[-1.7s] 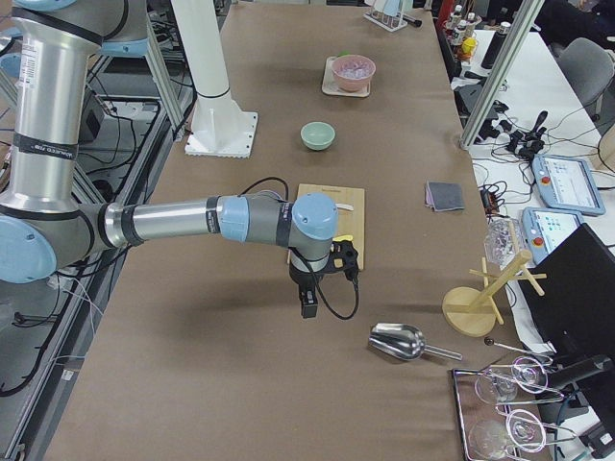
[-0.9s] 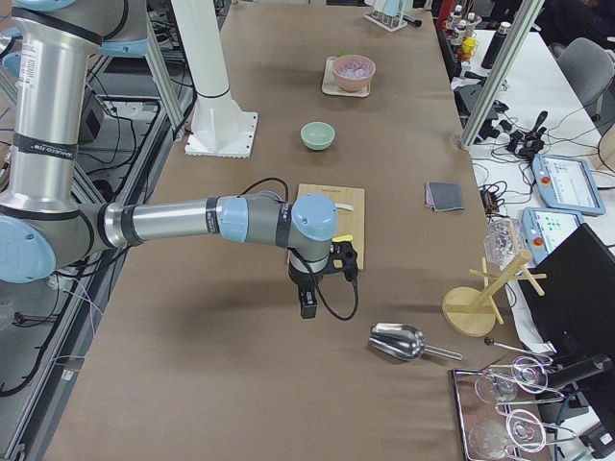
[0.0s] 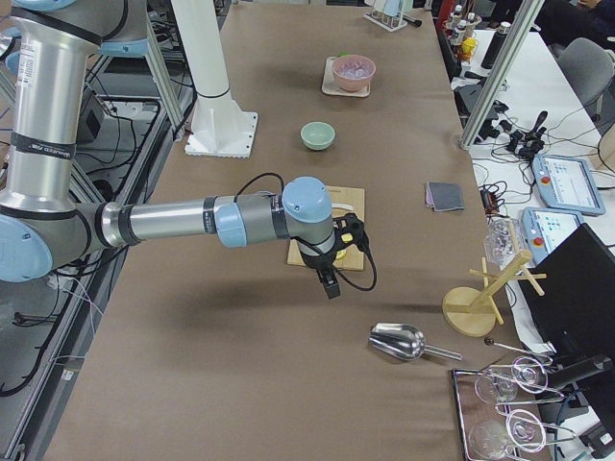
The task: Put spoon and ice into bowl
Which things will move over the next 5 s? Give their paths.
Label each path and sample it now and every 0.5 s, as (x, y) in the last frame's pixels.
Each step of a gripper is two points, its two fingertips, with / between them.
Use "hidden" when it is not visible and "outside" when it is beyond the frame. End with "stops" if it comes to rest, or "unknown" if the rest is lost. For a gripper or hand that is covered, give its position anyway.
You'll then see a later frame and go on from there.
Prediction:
robot's left gripper: outside outside outside (366, 15)/(360, 20) (363, 47)/(358, 53) (359, 59)/(356, 67) (360, 64)/(358, 72) stops
robot's right gripper: (318, 262)/(331, 293) (330, 251)/(347, 279) (336, 234)/(349, 262) (340, 215)/(350, 243) stops

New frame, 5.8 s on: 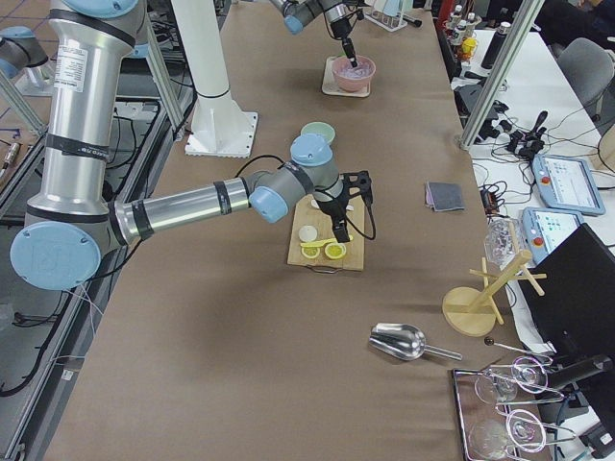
clear ice cube: (356, 67) (335, 95) (321, 115) hidden hidden hidden hidden hidden hidden (318, 140) hidden
robot's left gripper: (356, 65)/(355, 66) (331, 98)/(331, 99) (323, 119)/(322, 121) (321, 123)/(320, 125) (324, 109)/(320, 112) (351, 69)/(349, 72) (371, 15)/(366, 22) outside stops
robot's right gripper: (343, 214)/(346, 240) (342, 213)/(346, 240) (342, 213)/(345, 239) (342, 212)/(346, 238) (345, 203)/(349, 228) (346, 189)/(347, 212) (338, 185)/(338, 204) (335, 190)/(335, 205) (338, 197)/(337, 210) (339, 203)/(339, 213) (341, 200)/(340, 203)

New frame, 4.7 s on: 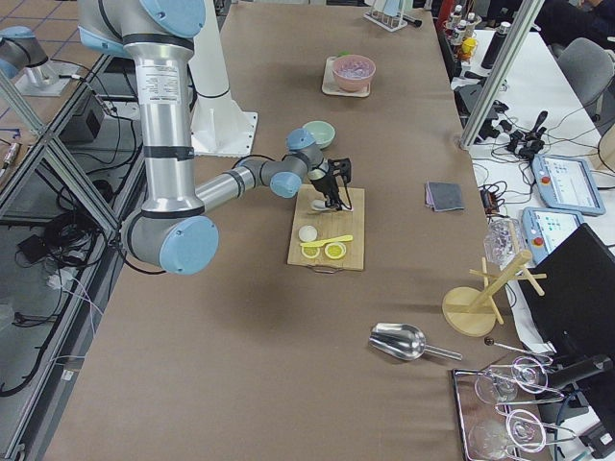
white ceramic spoon: (331, 206) (330, 188) (329, 171) (327, 157) (325, 143) (324, 133) stops
robot's left gripper: outside outside outside outside/(360, 1) outside/(359, 1) outside/(358, 2) outside/(358, 2) outside/(357, 2) outside outside outside
robot's right gripper: (340, 205)/(340, 210) (341, 195)/(341, 198) (337, 168)/(336, 171) (324, 139)/(323, 142) (325, 131)/(323, 133) (329, 133)/(327, 135) (336, 127)/(328, 135) (352, 119)/(344, 132) (365, 136)/(364, 151) (368, 173)/(377, 192) (349, 230)/(361, 256)

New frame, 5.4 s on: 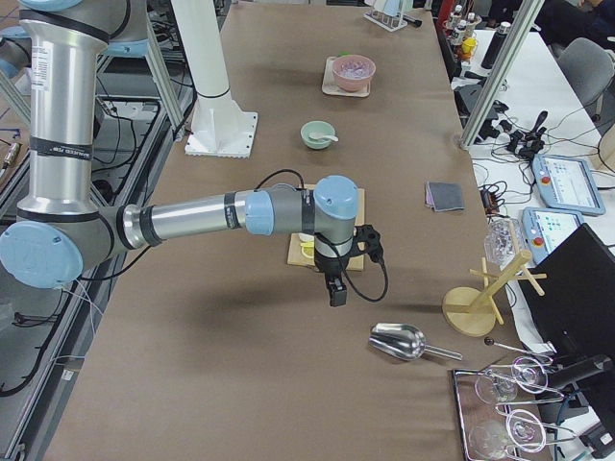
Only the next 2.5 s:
robot's right gripper: (324, 272)/(334, 302) (307, 290)/(314, 322) stops

